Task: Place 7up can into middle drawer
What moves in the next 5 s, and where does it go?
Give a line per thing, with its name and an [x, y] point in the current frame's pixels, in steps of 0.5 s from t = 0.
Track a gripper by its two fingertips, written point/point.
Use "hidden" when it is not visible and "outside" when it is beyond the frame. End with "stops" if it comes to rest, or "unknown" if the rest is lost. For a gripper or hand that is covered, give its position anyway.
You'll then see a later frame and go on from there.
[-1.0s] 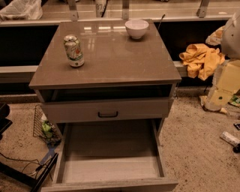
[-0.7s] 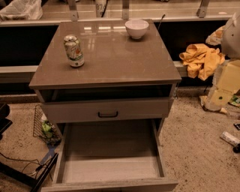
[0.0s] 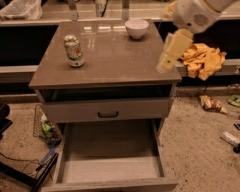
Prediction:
green and white 7up can: [74, 51] [74, 51] [74, 51] [74, 51] [74, 51] [74, 51] [74, 51] [68, 56] [67, 57] [67, 47] [71, 29]
robot gripper with yellow fingers: [160, 70]/[162, 15] [123, 57]/[128, 14] [97, 58]/[104, 23] [91, 57]/[100, 25] [86, 57]/[96, 27] [76, 52]/[84, 29] [67, 46]/[72, 33] [62, 55]/[67, 43] [61, 59]/[66, 47] [61, 49]/[66, 37] [63, 30]/[70, 16]

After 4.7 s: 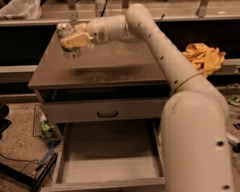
green and white 7up can: [69, 41] [72, 23] [90, 41] [114, 77] [138, 112] [140, 118] [131, 124] [120, 136] [110, 150] [104, 158] [103, 159]
robot gripper with yellow fingers: [62, 42]/[68, 30] [64, 24]/[71, 10] [81, 42]/[89, 28] [106, 77]/[114, 66] [130, 112]/[139, 104] [133, 119]/[141, 110] [124, 125]/[132, 116] [114, 138]/[120, 128] [106, 154]/[111, 142] [100, 162]/[105, 150] [99, 163]/[104, 150]

